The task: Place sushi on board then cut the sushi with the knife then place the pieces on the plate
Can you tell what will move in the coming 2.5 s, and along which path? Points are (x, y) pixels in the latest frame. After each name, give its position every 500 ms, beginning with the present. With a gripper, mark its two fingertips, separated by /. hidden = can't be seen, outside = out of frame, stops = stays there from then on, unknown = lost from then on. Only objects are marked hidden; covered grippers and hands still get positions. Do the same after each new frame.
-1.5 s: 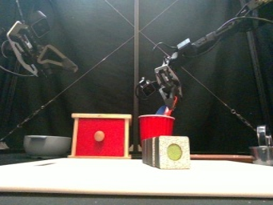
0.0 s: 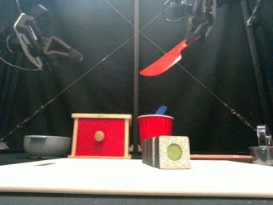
red plastic knife: (167, 60) (165, 62) (160, 80) (158, 94) (156, 98) (155, 96)
robot's left gripper: (73, 58)/(73, 58) (73, 52)/(73, 52) (81, 66)/(73, 54) (99, 94)/(93, 83) (115, 104)/(112, 95) (119, 108)/(116, 100)
robot's right gripper: (186, 44)/(186, 45) (191, 47)/(191, 49) (188, 69)/(187, 70) (189, 77)/(188, 79) (188, 81)/(188, 83) (189, 78)/(188, 80)

